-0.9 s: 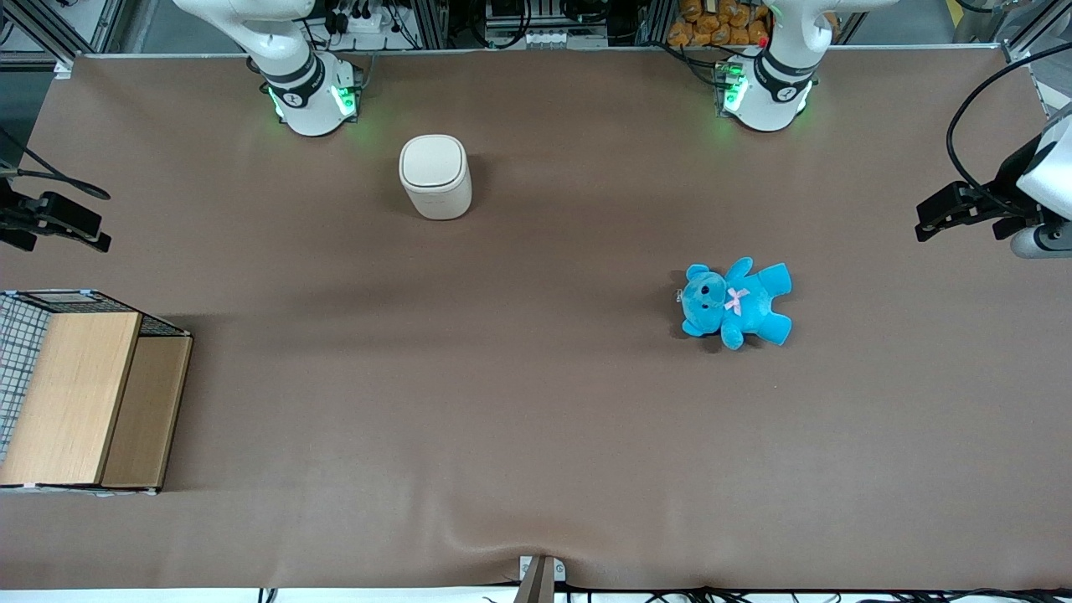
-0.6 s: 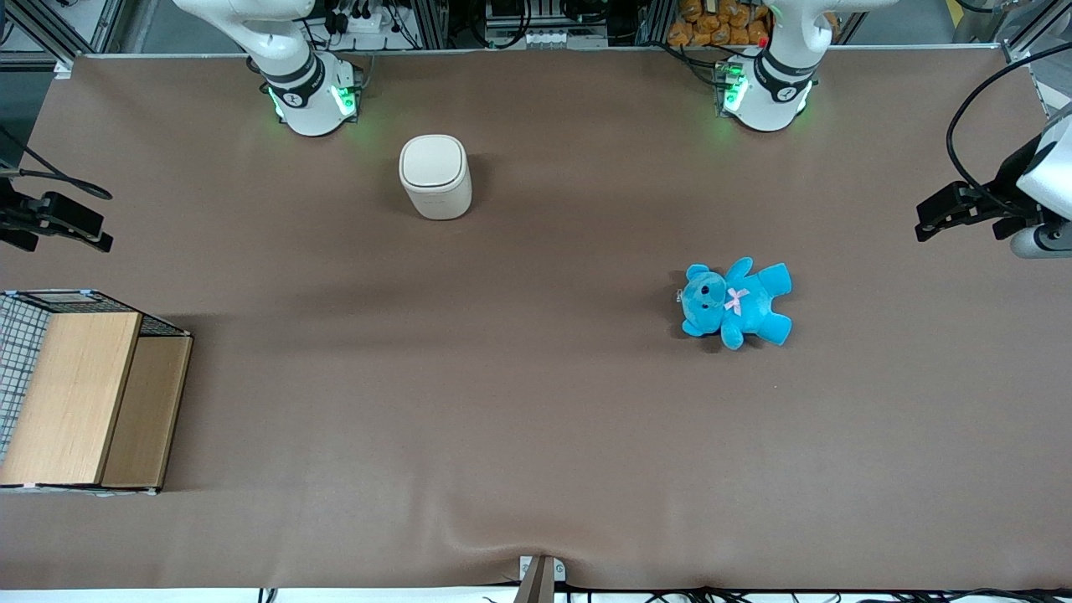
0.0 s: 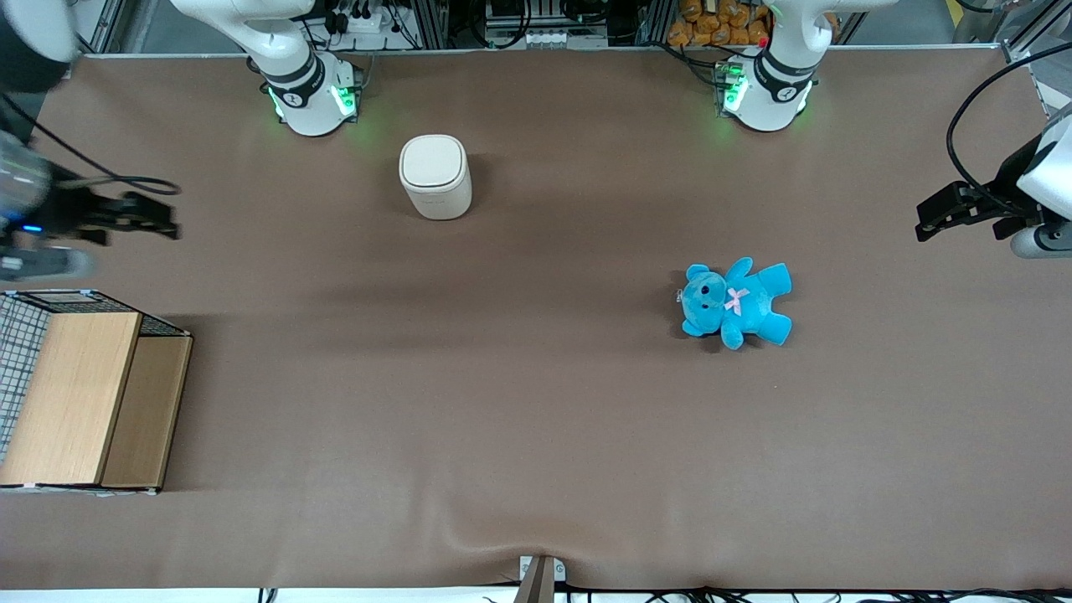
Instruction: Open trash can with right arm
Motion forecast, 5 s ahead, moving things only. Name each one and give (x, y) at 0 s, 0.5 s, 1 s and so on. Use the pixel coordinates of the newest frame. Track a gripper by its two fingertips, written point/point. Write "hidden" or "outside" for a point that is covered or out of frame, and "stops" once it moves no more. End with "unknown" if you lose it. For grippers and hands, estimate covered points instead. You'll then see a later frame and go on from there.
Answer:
gripper: (111, 240)/(176, 233) (267, 222)/(323, 204) (382, 167)/(394, 164) (412, 158)/(413, 157) (427, 156)/(428, 156) (430, 158)/(431, 158) (430, 159)/(432, 158) (429, 149)/(431, 149) (388, 175)/(416, 176) (249, 242)/(305, 243) (104, 228)/(165, 230)

